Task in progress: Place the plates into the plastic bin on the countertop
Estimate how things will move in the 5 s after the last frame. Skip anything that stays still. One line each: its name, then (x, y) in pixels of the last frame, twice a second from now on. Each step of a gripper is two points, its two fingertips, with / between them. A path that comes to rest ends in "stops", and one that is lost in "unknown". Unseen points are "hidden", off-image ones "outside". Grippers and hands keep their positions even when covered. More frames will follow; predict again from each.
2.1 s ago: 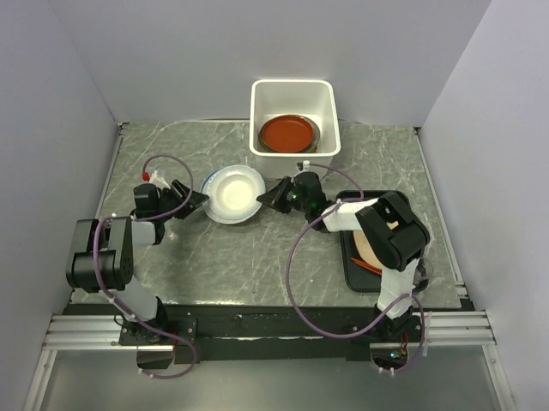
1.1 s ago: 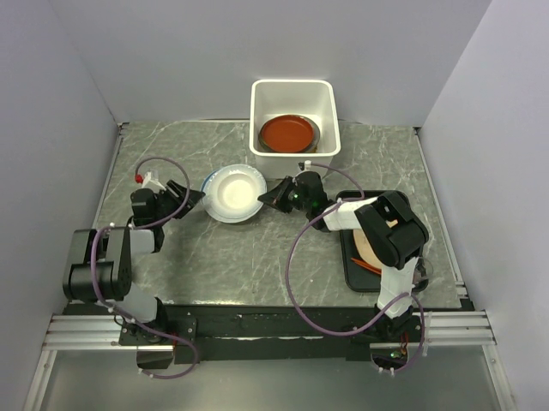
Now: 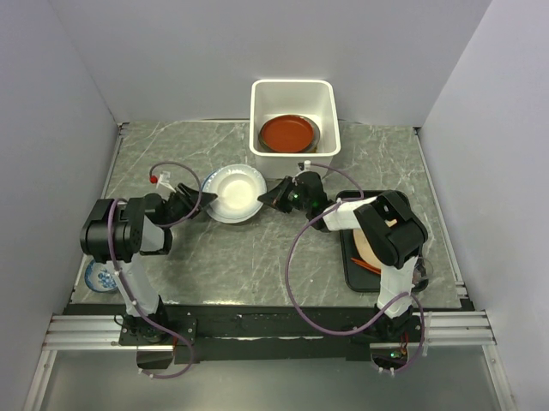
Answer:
small white paper plate: (236, 192) (237, 191) (236, 190) (234, 191) (232, 192) (235, 193) (241, 198) (243, 204) (253, 200) (271, 181) (282, 124)
robot's left gripper: (213, 199)/(217, 195) (215, 197)/(215, 197) (212, 193)/(212, 193) (208, 191)/(208, 191) (204, 185)/(204, 185) (209, 190)/(209, 190) (216, 191)/(216, 190) (208, 193)/(221, 187) (197, 196)/(213, 186) (200, 203)/(216, 190) (203, 209)/(219, 196)
robot's right gripper: (261, 199)/(261, 199) (261, 200)/(263, 201) (259, 204)/(269, 212) (260, 196)/(269, 203) (259, 196)/(267, 203) (257, 196)/(263, 202) (264, 200)/(264, 200) (265, 208)/(265, 208) (273, 203)/(273, 203) (293, 194)/(293, 194) (302, 134)/(302, 134)

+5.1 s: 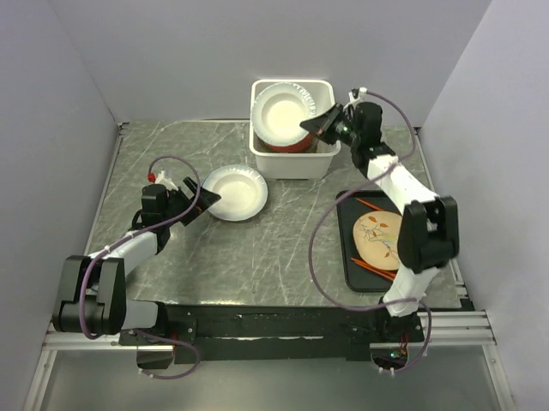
small white paper plate: (283, 114) (289, 102) (291, 111) (290, 123) stops
robot's left gripper: (203, 210)/(219, 196) (205, 210)/(221, 196) (207, 208)/(223, 195) (209, 207)/(224, 195) (209, 207)/(224, 195) (206, 206)/(222, 194) (203, 206)/(219, 194) (205, 202)/(219, 190) (205, 203)/(219, 192) (211, 203)/(223, 193) (217, 193)/(217, 193)
robot's right gripper: (303, 124)/(303, 124) (309, 105)/(309, 105) (306, 123)/(306, 123) (307, 129)/(307, 129) (302, 129)/(309, 137) (314, 126)/(326, 136) (305, 164)/(317, 170) (303, 190)/(315, 195) (304, 194)/(316, 199) stops

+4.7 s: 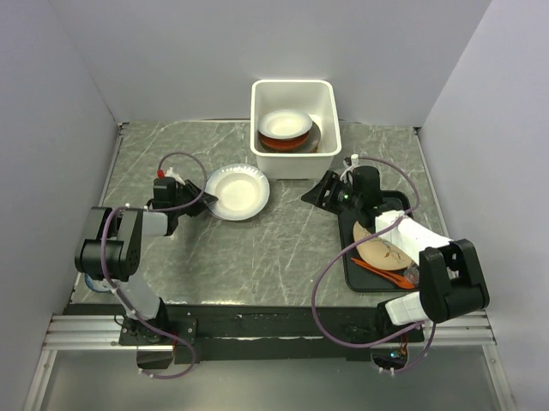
large white paper plate: (238, 192) (239, 191) (234, 199) (244, 203) (252, 209) (253, 213) (261, 213) (274, 185) (281, 156) (286, 130) (290, 107)
robot's left gripper: (214, 201)/(217, 198) (217, 193)/(217, 193) (211, 198)/(211, 198) (216, 198)/(216, 197) (229, 200)/(230, 200) (225, 202)/(230, 199) (211, 201)/(229, 192) (203, 207)/(222, 195) (202, 210)/(221, 197) (206, 215)/(224, 201) (210, 217)/(228, 203)
robot's right gripper: (303, 197)/(315, 203) (302, 196)/(313, 202) (296, 197)/(309, 203) (280, 203)/(291, 210) (275, 206)/(283, 211) (278, 210)/(278, 210) (285, 214)/(285, 214) (300, 188)/(300, 188) (309, 141)/(309, 141) (313, 115)/(313, 115) (313, 113)/(313, 113)

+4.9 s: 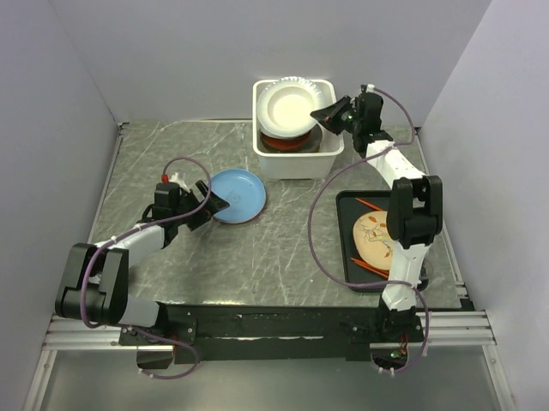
robot's right gripper: (313, 114)/(313, 114) (312, 119)/(312, 119) (314, 120)/(314, 120) (309, 119)/(309, 119) (305, 121)/(308, 127) (304, 127)/(313, 137) (323, 122)/(334, 134) (333, 166)/(346, 175) (331, 192)/(345, 201) (330, 195)/(344, 203) (326, 196)/(340, 205)

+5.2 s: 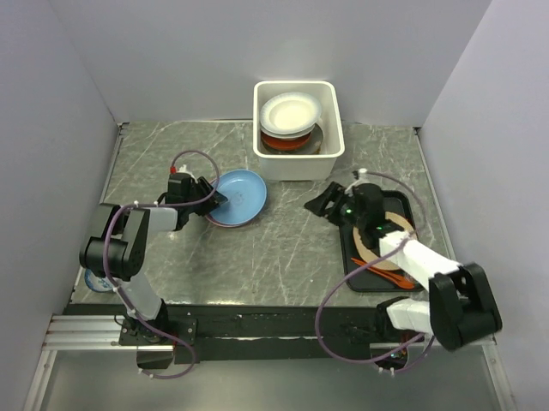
blue plate: (238, 197) (238, 197) (238, 196) (239, 195) (239, 194) (240, 184) (252, 172) (269, 134) (279, 106) (288, 98) (290, 100)
robot's left gripper: (219, 205)/(227, 199) (221, 205)/(229, 199) (221, 205)/(229, 199) (221, 205)/(232, 198) (210, 199)/(229, 189) (190, 197)/(211, 185) (191, 204)/(211, 193) (193, 212)/(213, 199) (195, 215)/(215, 202) (195, 218)/(216, 206) (197, 221)/(218, 209)
robot's right gripper: (305, 205)/(319, 212) (269, 203)/(283, 210) (258, 195)/(269, 202) (264, 203)/(264, 203) (266, 204)/(266, 204) (268, 192)/(268, 192) (279, 191)/(279, 191) (297, 147)/(297, 147) (306, 119)/(306, 119) (313, 113)/(313, 113) (314, 115)/(314, 115)

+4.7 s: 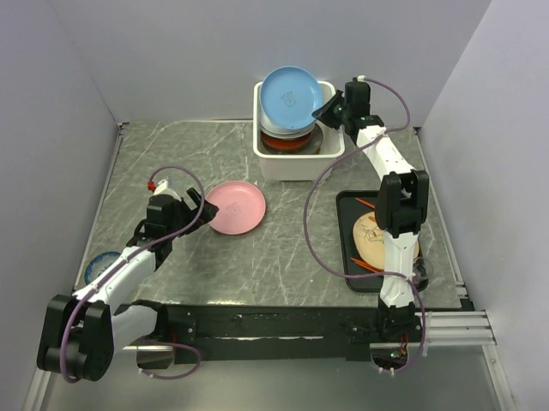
pink plate: (235, 207) (235, 207) (235, 207) (235, 207) (242, 208) (243, 204) (245, 199) (250, 202) (253, 204) (255, 206) (268, 179)
robot's left gripper: (196, 220)/(217, 208) (197, 221)/(218, 209) (197, 224)/(218, 212) (202, 225)/(222, 213) (216, 217)/(216, 217) (216, 213)/(216, 212) (218, 204)/(218, 204) (221, 209)/(222, 209) (225, 210)/(225, 209) (216, 207)/(231, 201) (195, 207)/(218, 196)
robot's right gripper: (314, 115)/(314, 115) (314, 115)/(315, 116) (312, 119)/(322, 129) (326, 121)/(338, 130) (323, 174)/(334, 183) (307, 188)/(319, 197) (280, 202)/(295, 209) (271, 199)/(286, 206) (272, 198)/(280, 202) (277, 206)/(279, 207) (290, 182)/(292, 182)

